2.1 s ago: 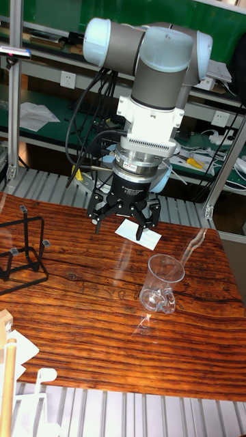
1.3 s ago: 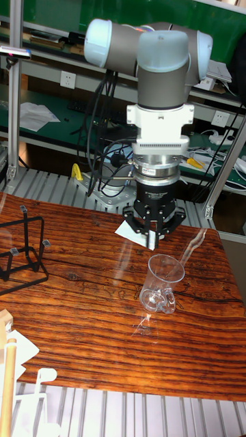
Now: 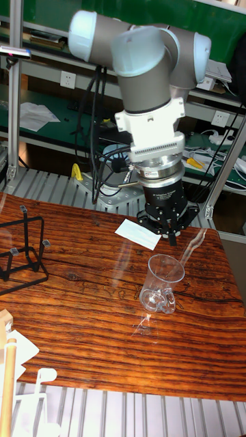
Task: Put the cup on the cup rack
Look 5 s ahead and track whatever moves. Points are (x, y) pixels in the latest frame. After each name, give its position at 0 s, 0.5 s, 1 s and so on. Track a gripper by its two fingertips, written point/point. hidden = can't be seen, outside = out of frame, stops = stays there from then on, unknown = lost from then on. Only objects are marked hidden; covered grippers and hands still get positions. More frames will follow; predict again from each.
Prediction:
black two-finger gripper: (172, 245)/(175, 245) (169, 246)/(172, 245) (169, 248)/(172, 247) (171, 247)/(174, 246) (176, 238)/(179, 237) (169, 233)/(172, 232) (166, 235)/(169, 234) (167, 243)/(170, 242) (170, 249)/(173, 248) (175, 251)/(178, 250) (177, 255)/(180, 255)

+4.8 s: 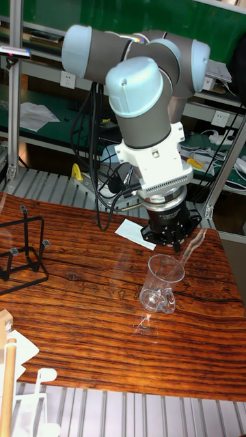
black two-finger gripper: (176, 252)/(180, 251) (177, 260)/(180, 260) (178, 269)/(181, 268) (170, 277)/(173, 276) (167, 286)/(170, 285) (165, 294)/(168, 293) (163, 300)/(166, 299) (163, 303)/(166, 302) (163, 307)/(166, 306) (163, 309)/(166, 307) (163, 309)/(166, 308)

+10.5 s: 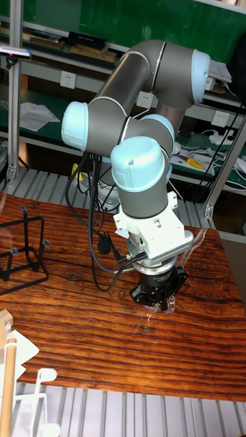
black two-finger gripper: (163, 311)/(166, 309) (163, 311)/(166, 309) (163, 311)/(166, 310) (163, 311)/(166, 309) (163, 310)/(166, 309) (161, 307)/(164, 306) (157, 303)/(160, 302) (157, 301)/(159, 299) (160, 300)/(163, 298) (165, 303)/(168, 302) (170, 307)/(173, 306)

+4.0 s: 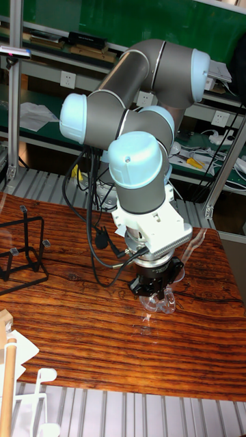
black two-finger gripper: (160, 300)/(163, 298) (165, 303)/(168, 302) (170, 307)/(173, 306) (170, 306)/(173, 305) (165, 302)/(168, 300) (160, 299)/(163, 297) (155, 301)/(157, 299) (149, 304)/(152, 301) (150, 305)/(153, 303) (147, 300)/(150, 298) (146, 296)/(149, 294)

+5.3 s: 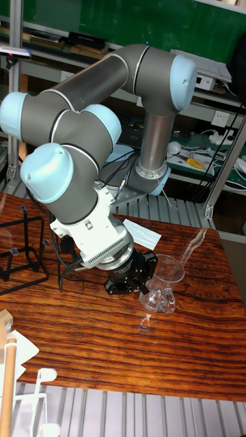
black two-finger gripper: (145, 294)/(148, 292) (144, 296)/(147, 293) (143, 297)/(146, 294) (144, 296)/(146, 293) (144, 295)/(147, 292) (143, 294)/(146, 291) (143, 293)/(145, 290) (142, 292)/(144, 289) (140, 290)/(143, 288) (138, 289)/(141, 286) (136, 287)/(139, 285)

